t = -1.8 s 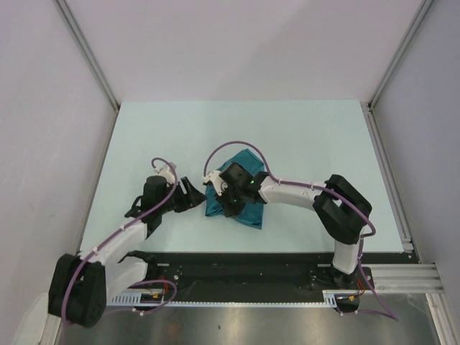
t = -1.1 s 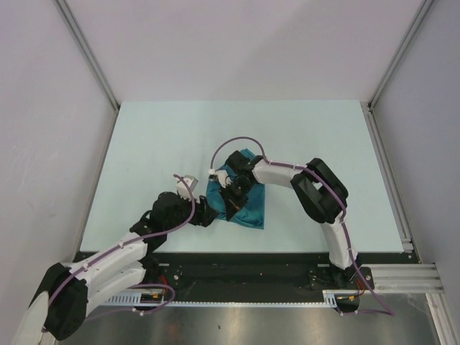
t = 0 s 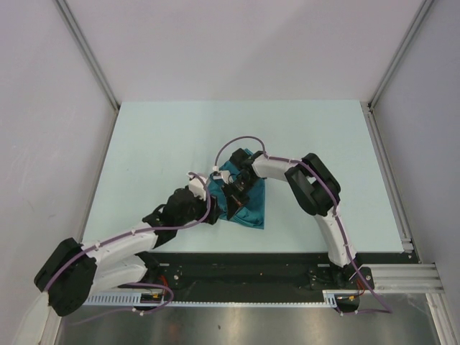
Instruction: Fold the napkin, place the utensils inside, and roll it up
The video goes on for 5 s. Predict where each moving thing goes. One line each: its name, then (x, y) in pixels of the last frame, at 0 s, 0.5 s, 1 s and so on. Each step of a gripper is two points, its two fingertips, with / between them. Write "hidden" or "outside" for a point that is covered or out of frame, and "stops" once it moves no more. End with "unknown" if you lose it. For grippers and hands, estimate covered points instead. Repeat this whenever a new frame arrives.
robot's left gripper: (207, 203)/(222, 209) (218, 207)/(231, 216) (219, 209)/(228, 215) (217, 210)/(223, 213) (219, 212)/(219, 212) (219, 212)/(219, 212) (219, 212)/(219, 212) (219, 212)/(219, 212) (218, 211)/(218, 211) (219, 211)/(219, 211) (202, 196)/(217, 198)
robot's right gripper: (229, 219)/(229, 219) (229, 219)/(229, 219) (229, 218)/(229, 218) (229, 218)/(229, 218) (229, 217)/(230, 217) (236, 210)/(243, 209) (237, 217)/(246, 208) (232, 220)/(240, 208) (237, 224)/(243, 216) (242, 221)/(242, 221) (234, 223)/(234, 223)

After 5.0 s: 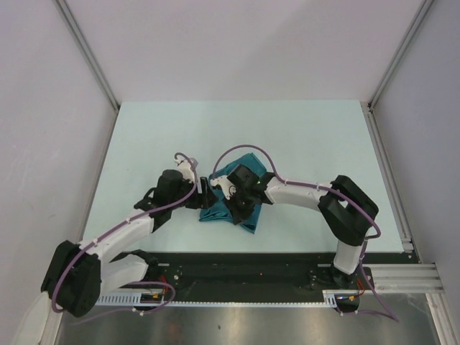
robot's left gripper: (203, 197)/(218, 198) (195, 209)/(212, 209) (202, 221)/(217, 221) (211, 227)/(223, 225) (213, 217)/(225, 215) (213, 211)/(224, 209) (212, 209)/(223, 206) (207, 208)/(220, 205) (203, 205)/(217, 203) (195, 204)/(210, 201) (199, 205)/(211, 203)

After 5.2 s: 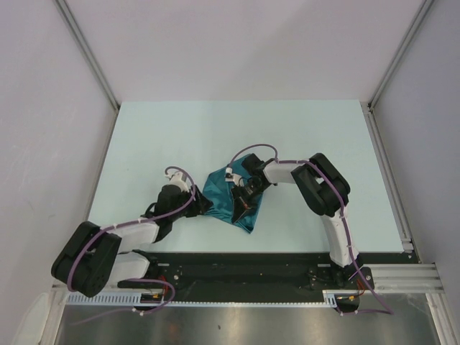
robot's left gripper: (202, 205)/(212, 203) (197, 208)/(213, 205) (197, 212)/(214, 209) (197, 221)/(212, 217) (208, 220)/(218, 214) (211, 212)/(218, 206) (208, 212)/(215, 205) stops
robot's right gripper: (233, 222)/(233, 222) (234, 226)/(234, 226) (232, 226)/(232, 226) (231, 221)/(231, 221) (231, 221)/(231, 221) (231, 221)/(231, 221) (231, 221)/(231, 221) (228, 216)/(235, 219) (226, 210)/(236, 206) (225, 217)/(232, 210) (230, 217)/(230, 217)

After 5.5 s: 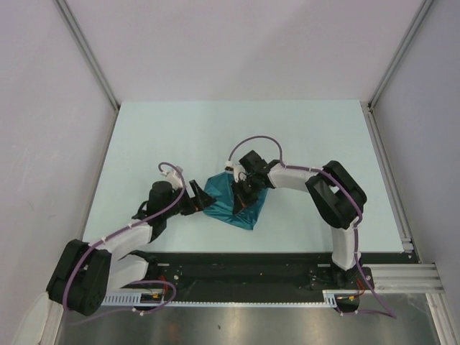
robot's left gripper: (200, 203)/(215, 199) (198, 208)/(212, 204) (202, 204)/(213, 201) (208, 206)/(209, 206) (210, 206)/(210, 206) (212, 206)/(212, 206) (213, 206)/(213, 206) (212, 206)/(212, 206) (205, 207)/(215, 204) (203, 211)/(215, 206) (209, 213)/(216, 209)
robot's right gripper: (234, 214)/(234, 214) (234, 215)/(234, 215) (234, 216)/(234, 216) (233, 217)/(233, 217) (224, 211)/(234, 207) (219, 219)/(230, 206) (218, 221)/(228, 208) (223, 217)/(224, 216) (221, 221)/(221, 221) stops

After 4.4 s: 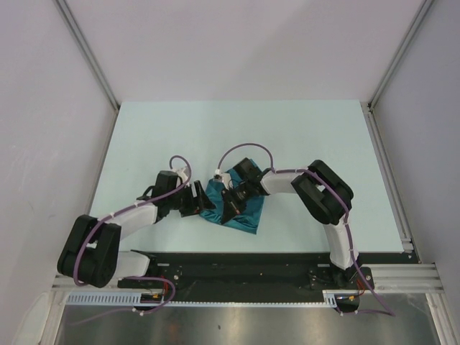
robot's left gripper: (202, 211)/(215, 207) (208, 212)/(216, 209) (211, 216)/(212, 215) (211, 217)/(211, 217) (212, 217)/(212, 217) (211, 217)/(211, 217) (211, 217)/(211, 217) (208, 216)/(216, 210) (188, 203)/(201, 196) (195, 206)/(209, 204) (202, 207)/(212, 207)
robot's right gripper: (222, 223)/(222, 223) (223, 224)/(223, 224) (224, 223)/(224, 223) (223, 220)/(227, 220) (223, 223)/(231, 212) (218, 229)/(225, 215) (221, 223)/(226, 214) (221, 220)/(221, 220) stops

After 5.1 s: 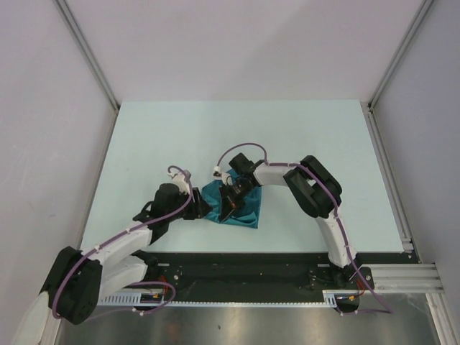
robot's left gripper: (202, 208)/(212, 207) (207, 209)/(207, 209) (208, 207)/(208, 207) (208, 208)/(208, 208) (208, 208)/(208, 208) (207, 208)/(207, 208) (208, 207)/(208, 207) (202, 207)/(207, 206) (191, 202)/(207, 199) (200, 206)/(210, 202) (206, 205)/(207, 205)
robot's right gripper: (221, 221)/(221, 221) (221, 221)/(221, 221) (221, 212)/(226, 212) (240, 203)/(251, 194) (232, 221)/(241, 207) (237, 223)/(246, 210) (240, 224)/(246, 216) (240, 222)/(242, 219) (239, 221)/(241, 219) (236, 224)/(237, 223) (235, 224)/(237, 223)

